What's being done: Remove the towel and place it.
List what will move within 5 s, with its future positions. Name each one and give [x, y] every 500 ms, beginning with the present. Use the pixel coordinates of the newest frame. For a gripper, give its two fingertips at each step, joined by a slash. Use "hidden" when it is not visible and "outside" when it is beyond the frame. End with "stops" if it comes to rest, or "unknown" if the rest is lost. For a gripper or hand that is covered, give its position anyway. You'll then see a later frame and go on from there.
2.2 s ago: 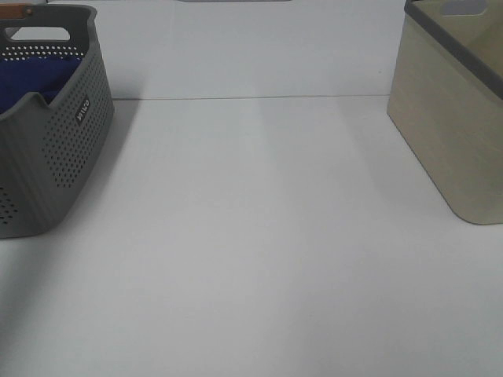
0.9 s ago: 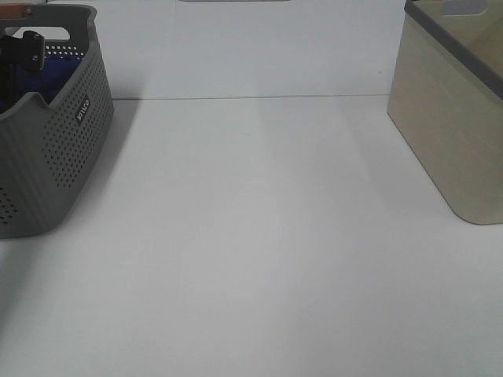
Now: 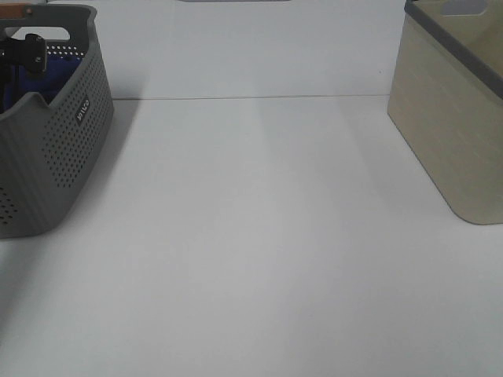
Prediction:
blue towel: [33, 85] [30, 80] [28, 71] [29, 59] [49, 52] [83, 51] [117, 58] [121, 64] [125, 70] stops
right gripper: outside outside outside outside outside [367, 188]/[404, 110] [299, 154]/[319, 88] [245, 149]/[264, 90] [191, 144]/[209, 91] [186, 139]/[201, 104] [187, 130]/[196, 114]

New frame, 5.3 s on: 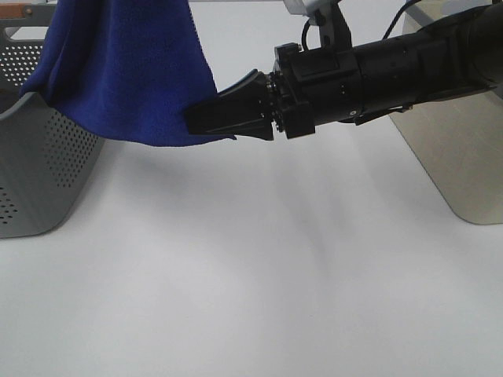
blue towel: [124, 74] [145, 63] [157, 31] [112, 42] [159, 61] [224, 68] [229, 68] [236, 61] [219, 55] [234, 57] [242, 59]
right gripper: [186, 122]/[190, 117] [236, 98]/[237, 91] [336, 6]/[336, 2] outside outside outside outside outside outside outside outside

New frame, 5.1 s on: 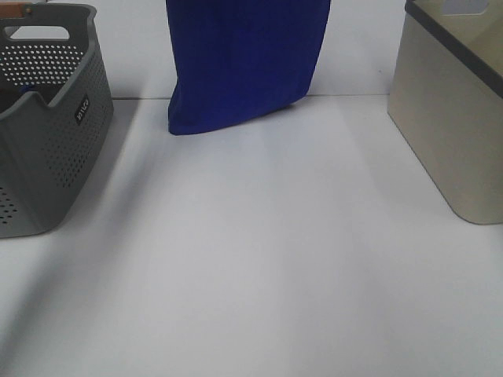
blue towel: [244, 60] [241, 60] [238, 61] [234, 66] [244, 69] [248, 78] [239, 70] [243, 63] [255, 60] [256, 65] [252, 70]

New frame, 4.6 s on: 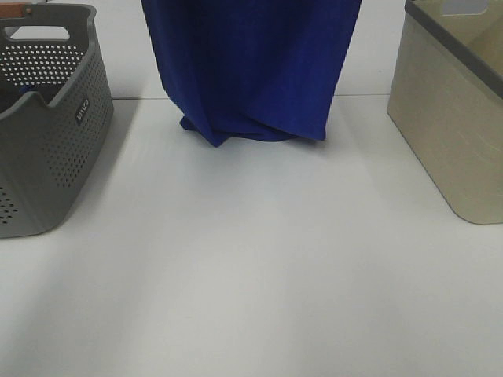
blue towel: [252, 66] [252, 73] [253, 90] [253, 106] [251, 161] [251, 220] [250, 260] [252, 263] stops
left gripper: outside outside outside [60, 66]/[68, 52] [45, 136]/[54, 121] [31, 239]/[40, 223] [27, 341]/[36, 327] outside outside outside outside
right gripper: outside outside outside [485, 80]/[480, 66] [488, 144]/[482, 128] [483, 234]/[477, 218] [470, 347]/[464, 331] outside outside outside outside

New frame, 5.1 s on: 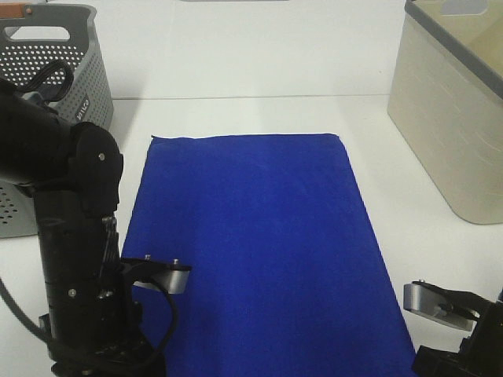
grey perforated basket: [49, 123] [49, 123] [49, 123] [49, 123] [49, 123] [49, 123] [47, 123] [40, 123] [35, 123] stops
left gripper: outside outside outside outside [162, 117]/[208, 125] [146, 128]/[192, 133] [128, 141]/[174, 142] [120, 151]/[164, 152] [120, 154]/[163, 154] stops
right gripper: outside outside outside outside [358, 97]/[408, 99] [334, 112]/[379, 111] [312, 129]/[353, 125] [311, 142]/[350, 139] [310, 151]/[349, 148] [314, 147]/[353, 144] [317, 144]/[356, 142]

